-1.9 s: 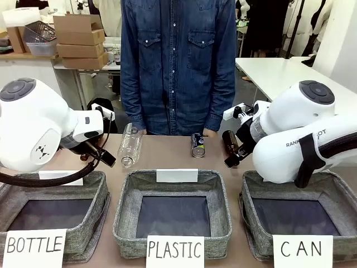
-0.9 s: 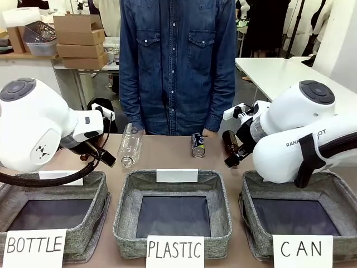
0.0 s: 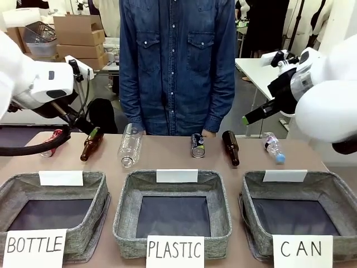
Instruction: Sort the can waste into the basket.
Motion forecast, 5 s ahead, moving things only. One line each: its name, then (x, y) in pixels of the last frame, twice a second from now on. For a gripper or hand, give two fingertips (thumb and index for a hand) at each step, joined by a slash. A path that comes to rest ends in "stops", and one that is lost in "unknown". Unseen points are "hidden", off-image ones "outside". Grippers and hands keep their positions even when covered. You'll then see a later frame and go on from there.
brown glass bottle: (231, 147) (231, 147) (231, 147) (231, 147) (232, 148) (194, 78) (170, 27) (163, 25) (102, 78) (51, 159) (47, 206)
hand on the left: (145, 137)/(139, 145) (145, 138)/(139, 145) (145, 138)/(139, 146) (145, 138)/(139, 146) (144, 137)/(139, 145) (143, 137)/(138, 145) (152, 128)/(153, 133) (158, 24)/(168, 40) (110, 80)/(99, 93) (68, 158)/(39, 171) (70, 182)/(36, 197)
hand on the right: (202, 137)/(207, 145) (203, 129)/(206, 136) (204, 120)/(204, 127) (205, 111)/(203, 118) (220, 137)/(229, 141) (198, 72)/(186, 84) (182, 29)/(160, 32) (176, 28)/(170, 28) (194, 87)/(193, 90) (208, 135)/(211, 138) (205, 135)/(209, 139)
robot's left gripper: (94, 133)/(74, 117) (72, 124)/(67, 123) (9, 64)/(26, 91) (9, 64)/(26, 94) (9, 66)/(24, 94) (23, 98)/(8, 107) (29, 103)/(9, 109) (44, 118)/(27, 122) outside outside outside
robot's right gripper: (267, 111)/(245, 120) (260, 116)/(254, 106) (306, 104)/(315, 75) (311, 111)/(318, 82) stops

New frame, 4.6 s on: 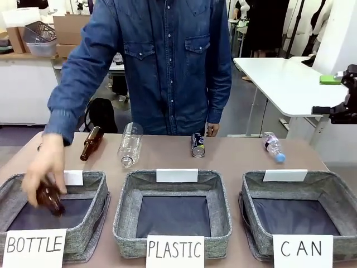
red soda can: (52, 143) (52, 143) (52, 143) (52, 143) (52, 143) (52, 143) (52, 143) (52, 143) (54, 143) (51, 138) (28, 107)
brown glass bottle: (49, 197) (47, 209) stops
large clear plastic bottle: (131, 145) (131, 145) (131, 145) (131, 145) (131, 145) (131, 145) (131, 145) (131, 145) (148, 60) (161, 10) (160, 21)
hand on the left: (64, 192)/(34, 205) (71, 179)/(36, 195) (148, 103)/(148, 110) (132, 138)/(127, 145) (133, 138)/(128, 146) (143, 136)/(138, 143) (145, 125)/(132, 130) (144, 137)/(129, 142) (129, 55)/(162, 76) (141, 16)/(154, 20) (142, 20)/(147, 33)
hand on the right: (208, 134)/(211, 137) (205, 135)/(209, 139) (203, 138)/(208, 145) (195, 136)/(200, 142) (194, 136)/(198, 143) (200, 138)/(204, 145) (204, 139)/(208, 147) stops
robot's left gripper: outside outside outside (25, 116)/(15, 119) (66, 135)/(48, 131) (58, 133)/(38, 129) (64, 143)/(47, 141) (66, 147)/(53, 145) (61, 145)/(53, 144) (58, 141)/(51, 140) (38, 109)/(31, 112)

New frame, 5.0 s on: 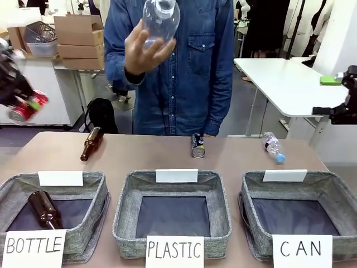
red soda can: (28, 107) hidden hidden hidden (56, 103) (189, 164) (322, 226) (321, 221) (325, 194) (322, 195) (292, 203)
large clear plastic bottle: (160, 21) (174, 181) (174, 213) stops
hand on the left: (142, 20)/(147, 33) (178, 154)/(172, 165) (195, 208)/(189, 218) (181, 145)/(174, 155) (172, 108)/(166, 118) outside outside (141, 135)/(136, 143) (148, 136)/(142, 144) outside outside
hand on the right: (204, 141)/(208, 148) (206, 140)/(210, 147) (208, 136)/(212, 142) (205, 138)/(210, 145) (204, 139)/(208, 147) outside outside outside outside outside (210, 76)/(194, 87)
robot's left gripper: (38, 109)/(31, 112) outside outside outside (48, 97)/(48, 101) (227, 187)/(219, 172) (344, 246)/(335, 223) (335, 241)/(326, 221) (340, 207)/(334, 192) (342, 207)/(329, 177) (333, 201)/(319, 168)
robot's right gripper: (312, 110)/(320, 81) (312, 110)/(320, 81) (312, 110)/(320, 81) (312, 110)/(320, 81) outside outside outside stops

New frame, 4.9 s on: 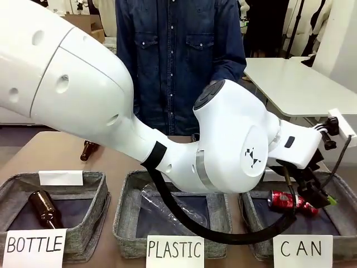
large clear plastic bottle: (174, 211) (174, 211) (174, 211) (174, 211) (172, 211) (168, 211) stops
small water bottle with blue cap: hidden (181, 39) (184, 55) (186, 70) (191, 111) (197, 189) (200, 208) (201, 211) stops
hand on the left: outside outside outside outside (142, 138)/(137, 146) (141, 137)/(135, 144) (140, 137)/(134, 145) (138, 137)/(133, 145) (132, 137)/(127, 145) (135, 137)/(130, 145) (132, 124)/(127, 130)
hand on the right: (215, 85)/(201, 98) (193, 41)/(169, 42) (195, 53)/(171, 60) (197, 66)/(173, 77) (195, 105)/(184, 119) (186, 184)/(206, 200) (188, 170)/(210, 185) (192, 132)/(208, 146) (200, 128)/(206, 133) (199, 134)/(204, 139) (203, 137)/(207, 144)
robot's left gripper: (334, 202)/(320, 170) (310, 187)/(295, 156) (208, 149)/(200, 125) (88, 111)/(83, 113) (7, 64)/(21, 95) (20, 65)/(32, 95) (16, 65)/(28, 95) stops
robot's right gripper: outside outside outside (314, 98)/(317, 77) (280, 90)/(278, 60) (279, 89)/(277, 60) (279, 90)/(277, 61) (279, 90)/(277, 61) (256, 91)/(241, 72) (224, 108)/(199, 105) (211, 128)/(187, 127)

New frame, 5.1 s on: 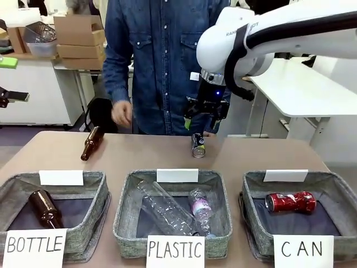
brown glass bottle: (92, 143) (91, 143) (133, 83) (151, 20) (137, 45) (44, 180) (19, 213) stops
hand on the left: (131, 121)/(126, 127) (102, 143)/(86, 145) (132, 73)/(146, 88) (141, 23)/(151, 21) (129, 42)/(133, 48) (55, 173)/(35, 188) (31, 205)/(14, 224) (78, 172)/(67, 185) (126, 139)/(120, 146) (134, 135)/(129, 141) (133, 137)/(128, 145)
robot's right gripper: (210, 128)/(187, 126) (206, 143)/(185, 139) (206, 158)/(185, 155) (200, 158)/(194, 157) (200, 159)/(198, 158) (205, 160)/(205, 160) (213, 162)/(205, 159) (212, 152)/(202, 148) (207, 143)/(188, 137) (206, 150)/(186, 146) (198, 152)/(193, 151)

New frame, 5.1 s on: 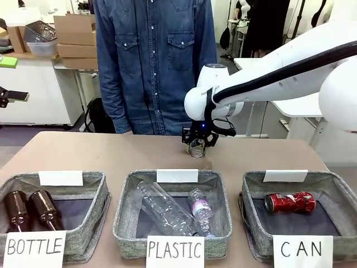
black drink can: (197, 145) (207, 144) (217, 143) (245, 152) (299, 185) (302, 194) (292, 211) (285, 221) stops
hand on the left: (133, 138)/(127, 146) (136, 139)/(130, 146) (139, 139)/(134, 147) (142, 139)/(136, 147) stops
robot's right gripper: (198, 152)/(193, 151) (201, 153)/(191, 151) (204, 150)/(193, 148) (248, 160)/(238, 158) (315, 199)/(305, 198) (321, 197)/(301, 194) (321, 196)/(299, 193) (314, 192)/(293, 186) (300, 138)/(298, 110) (299, 127)/(301, 98) (300, 131)/(301, 101)

